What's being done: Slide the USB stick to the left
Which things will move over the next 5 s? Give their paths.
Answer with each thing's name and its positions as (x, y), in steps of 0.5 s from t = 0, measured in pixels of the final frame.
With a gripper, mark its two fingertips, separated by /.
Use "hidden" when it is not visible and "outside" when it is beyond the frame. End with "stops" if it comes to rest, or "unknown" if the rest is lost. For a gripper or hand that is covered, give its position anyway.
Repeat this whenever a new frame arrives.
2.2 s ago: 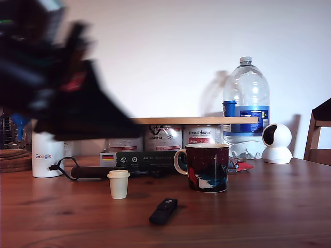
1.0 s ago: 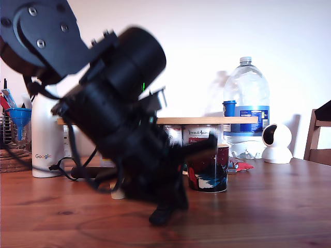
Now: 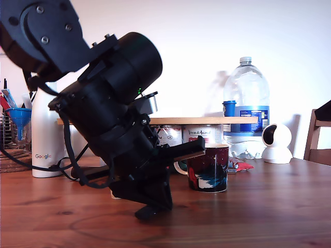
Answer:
black USB stick: (153, 209) (148, 207) (144, 205) (144, 205) (144, 205) (144, 205) (142, 206) (138, 207) (117, 211) (74, 213) (40, 212)
left gripper: (169, 210)/(172, 207) (168, 200)/(171, 198) (161, 187)/(170, 184) (150, 188)/(166, 185) (147, 202)/(157, 198) (150, 207)/(156, 202) (146, 209)/(151, 203) (141, 210)/(147, 204) (121, 213)/(126, 207) (78, 215)/(83, 209) (44, 215)/(49, 208)

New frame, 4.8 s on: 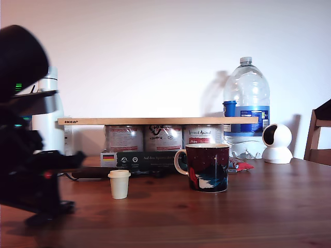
black USB stick: (50, 213) (17, 210) (4, 207) stops
left gripper: (54, 215)/(59, 209) (21, 213)/(26, 206) (7, 211)/(13, 204) (4, 210)/(15, 204) (0, 190)/(21, 185) (0, 146)/(17, 142) outside outside outside outside outside
right gripper: (315, 111)/(317, 119) (315, 111)/(317, 119) (315, 111)/(317, 119) (315, 111)/(317, 119) (313, 110)/(315, 119) (307, 109)/(310, 118) (301, 109)/(305, 119) outside outside outside outside

